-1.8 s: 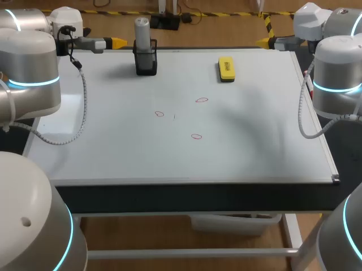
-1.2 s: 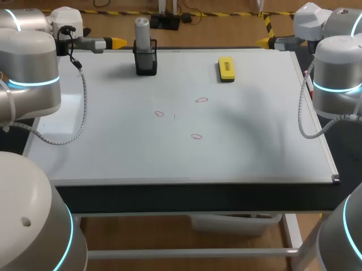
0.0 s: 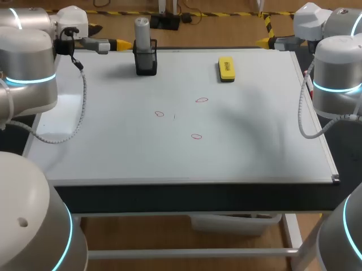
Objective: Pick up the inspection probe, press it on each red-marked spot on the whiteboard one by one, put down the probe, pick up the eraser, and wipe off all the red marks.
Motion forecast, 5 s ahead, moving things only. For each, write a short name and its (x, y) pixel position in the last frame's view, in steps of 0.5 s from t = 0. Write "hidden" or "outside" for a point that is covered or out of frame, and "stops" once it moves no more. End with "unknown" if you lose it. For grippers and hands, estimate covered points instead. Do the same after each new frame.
gray inspection probe: (144, 44) (144, 44) (144, 44) (144, 44) (144, 44) (144, 44) (144, 43) (144, 40) (144, 32) (139, 25) (125, 26)
robot's left gripper: (115, 35) (121, 33) (133, 32) (143, 31) (151, 28) (151, 27) (150, 29) (150, 28) (149, 18) (150, 7) (135, 3)

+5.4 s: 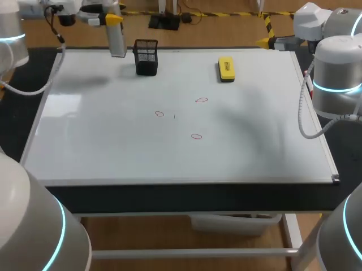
gray inspection probe: (114, 27) (106, 42) (101, 47) stops
robot's left gripper: (120, 12) (110, 26) (105, 31) stops
robot's right gripper: (274, 30) (274, 30) (274, 30) (274, 30) (266, 29) (257, 23) (246, 29) (238, 35) (236, 38) (235, 39) (228, 55)

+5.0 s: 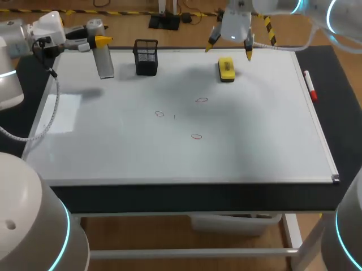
gray inspection probe: (100, 49) (100, 49) (100, 49) (100, 49) (100, 49) (100, 49) (100, 49) (100, 49) (100, 49) (102, 49) (110, 53)
yellow whiteboard eraser: (227, 69) (227, 69) (227, 69) (227, 69) (228, 69) (239, 68) (251, 70) (269, 81) (278, 90) (279, 91) (279, 93)
robot's left gripper: (105, 32) (104, 32) (104, 32) (104, 32) (104, 32) (104, 32) (104, 32) (104, 32) (105, 32) (104, 32) (115, 34)
robot's right gripper: (228, 55) (229, 65) (228, 67) (228, 68) (229, 69) (233, 67) (252, 69) (270, 81) (279, 91) stops

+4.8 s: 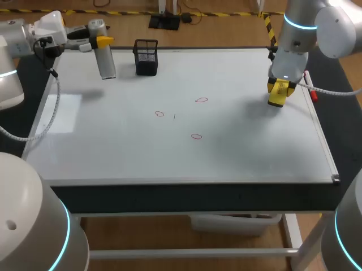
gray inspection probe: (102, 49) (122, 60) (140, 72) (151, 82) (153, 86) (154, 88) (154, 89) (154, 90) (154, 90) (141, 80) (111, 66)
robot's left gripper: (106, 32) (127, 40) (145, 54) (159, 68) (159, 71) (160, 74) (161, 76) (161, 76) (160, 76) (149, 65) (115, 50)

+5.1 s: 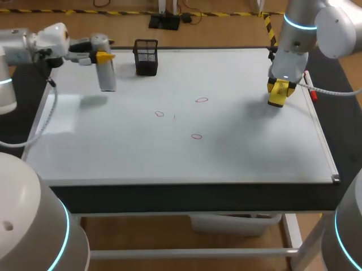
gray inspection probe: (104, 63) (88, 61) (81, 62) (78, 62) stops
yellow whiteboard eraser: (279, 93) (279, 93) (279, 93) (271, 92) (247, 90) (214, 90) (183, 93) (162, 102) (151, 104) (146, 107) (146, 112)
robot's left gripper: (109, 47) (92, 46) (84, 46) stops
robot's right gripper: (280, 92) (280, 92) (280, 92) (277, 91) (248, 88) (215, 90) (183, 92) (163, 102) (152, 103) (148, 106) (147, 110)

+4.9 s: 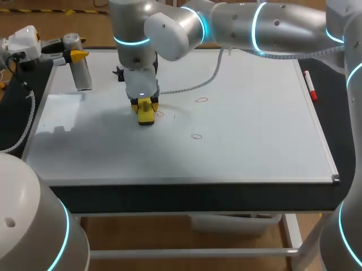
gray inspection probe: (78, 62) (78, 62) (78, 62) (78, 62) (78, 62) (78, 62) (78, 62) (78, 62) (78, 62) (78, 62) (100, 74)
yellow whiteboard eraser: (145, 111) (150, 114) (158, 112) (165, 106) (172, 100) (196, 88) (229, 82) (255, 79) (261, 81) (268, 82) (268, 82)
robot's left gripper: (82, 46) (82, 46) (82, 46) (82, 46) (82, 46) (82, 46) (82, 46) (82, 46) (82, 46) (82, 46) (103, 58)
robot's right gripper: (147, 110) (152, 112) (160, 111) (167, 108) (173, 99) (196, 87) (231, 80) (260, 79) (270, 81) stops

